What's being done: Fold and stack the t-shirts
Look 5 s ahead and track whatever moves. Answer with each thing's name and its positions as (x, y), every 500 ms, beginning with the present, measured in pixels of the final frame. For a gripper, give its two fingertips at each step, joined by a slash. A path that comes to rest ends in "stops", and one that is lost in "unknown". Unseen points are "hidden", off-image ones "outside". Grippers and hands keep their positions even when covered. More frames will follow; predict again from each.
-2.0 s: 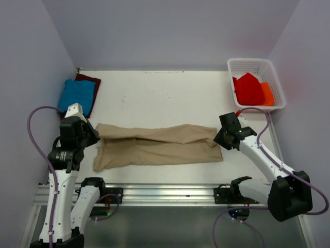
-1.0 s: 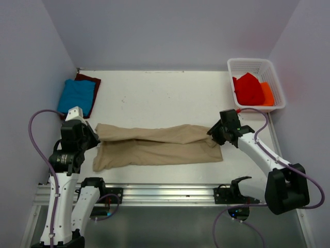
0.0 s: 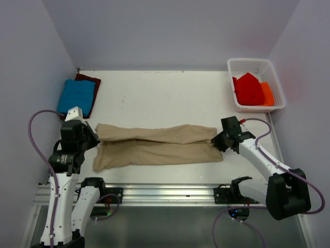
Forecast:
tan t-shirt: (156, 146) (156, 146) (157, 145) (158, 143) (157, 144) (157, 146) (157, 147) (158, 145) (158, 136) (156, 129) (154, 119)
robot's left gripper: (97, 136)/(97, 136) (96, 136)/(96, 136) (96, 135)/(96, 135) (95, 117)/(95, 117) (91, 121)/(91, 121) (101, 139)/(101, 139) (97, 141)/(97, 141) (97, 119)/(97, 119) (101, 100)/(101, 100) (106, 77)/(106, 77) (107, 84)/(107, 84)
robot's right gripper: (212, 142)/(214, 144) (213, 143)/(213, 143) (215, 120)/(215, 120) (210, 110)/(210, 110) (219, 121)/(219, 121) (221, 133)/(221, 133) (219, 141)/(219, 141) (217, 115)/(217, 115) (212, 106)/(212, 106) (213, 103)/(213, 103) (215, 105)/(215, 105)

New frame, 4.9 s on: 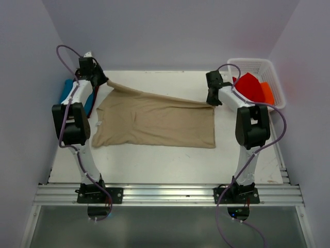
tan t-shirt: (154, 119) (154, 124) (153, 127) (153, 127) (153, 127) (153, 128) (159, 130) (157, 127) (155, 134) (156, 137) (156, 137)
robot's left gripper: (107, 79)/(107, 79) (97, 96)/(97, 96) (95, 107)/(95, 107) (90, 114)/(100, 109) (99, 103)/(103, 100) (108, 117)/(108, 117) (115, 122)/(115, 122) (122, 103)/(122, 103) (137, 93)/(137, 93) (144, 89)/(144, 88) (127, 78)/(133, 75)
robot's right gripper: (214, 104)/(214, 104) (216, 112)/(216, 112) (214, 124)/(214, 124) (207, 123)/(220, 126) (206, 113)/(206, 113) (205, 122)/(205, 122) (208, 134)/(208, 134) (190, 149)/(190, 149) (180, 174)/(180, 174) (178, 186)/(178, 186) (173, 131)/(190, 129)

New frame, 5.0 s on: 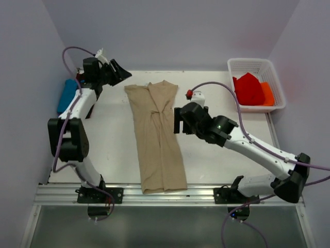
robot's left gripper: (126, 78)/(131, 75) (117, 117)/(125, 115) (114, 130)/(123, 129) (116, 134)/(124, 133) (116, 135)/(124, 134) (116, 135)/(124, 134) (122, 140)/(129, 139) (141, 180)/(149, 180) (136, 201)/(146, 202) (144, 194)/(154, 194) (145, 194)/(155, 193)
robot's right gripper: (175, 126)/(192, 124) (167, 97)/(177, 97) (161, 97)/(169, 98) (164, 101)/(164, 101) (149, 97)/(149, 97) (139, 104)/(147, 107) (151, 107)/(161, 106) (177, 157)/(192, 153) (184, 166)/(198, 164) (184, 171)/(197, 169) (184, 181)/(195, 180)

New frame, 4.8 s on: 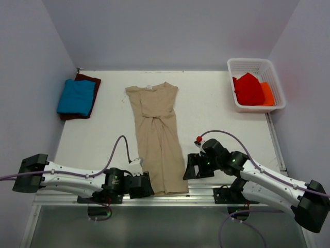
robot's left gripper: (144, 194)/(153, 193) (146, 194)/(154, 192) (147, 194)/(156, 192) (144, 195)/(156, 192) (141, 195)/(153, 191) (141, 195)/(152, 191) (148, 194)/(158, 189) (150, 194)/(150, 194) (149, 193)/(149, 193) (146, 188)/(146, 188) (143, 178)/(143, 178)
robot's right gripper: (184, 178)/(195, 177) (187, 189)/(196, 190) (182, 193)/(188, 194) (179, 190)/(188, 191) (184, 189)/(192, 190) (180, 188)/(189, 189) (180, 188)/(188, 189) (183, 187)/(185, 188) (179, 188)/(183, 189) (181, 189)/(181, 189) (177, 178)/(177, 178)

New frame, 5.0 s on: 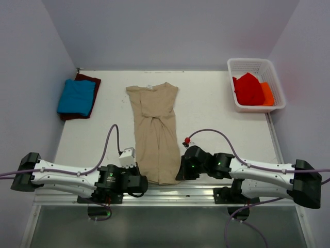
tan t-shirt: (156, 134) (154, 125) (153, 122) (152, 119) (152, 117) (152, 115) (152, 114) (152, 114) (153, 115) (154, 119) (155, 123)
robot's left gripper: (143, 178)/(143, 178) (140, 160)/(140, 160) (140, 140)/(140, 140) (135, 131)/(135, 131) (139, 118)/(139, 118) (115, 92)/(131, 87) (121, 129)/(135, 125) (130, 140)/(140, 136) (134, 143)/(142, 139) (138, 149)/(138, 149) (134, 150)/(134, 150)
robot's right gripper: (177, 178)/(177, 178) (175, 156)/(175, 156) (169, 139)/(169, 139) (167, 126)/(167, 126) (168, 116)/(168, 116) (173, 97)/(189, 99) (171, 122)/(186, 124) (166, 132)/(179, 136) (167, 136)/(174, 140) (172, 143)/(172, 143) (172, 148)/(172, 148)

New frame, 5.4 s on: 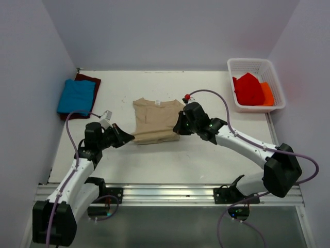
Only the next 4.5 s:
tan t-shirt: (157, 121) (158, 116) (160, 108) (160, 102) (161, 96) (163, 98) (166, 110) (168, 134) (170, 142) (171, 139)
robot's left gripper: (133, 137)/(133, 137) (136, 114)/(136, 114) (140, 104)/(140, 104) (134, 81)/(144, 76) (131, 82)/(142, 77) (153, 99)/(153, 99) (154, 115)/(154, 115) (155, 148)/(155, 148) (154, 138)/(154, 138) (157, 133)/(157, 133)
robot's right gripper: (175, 129)/(175, 129) (177, 110)/(177, 110) (176, 100)/(176, 100) (171, 82)/(185, 85) (174, 81)/(188, 84) (162, 93)/(162, 93) (168, 112)/(168, 112) (172, 142)/(172, 142) (169, 131)/(169, 131) (167, 126)/(167, 126)

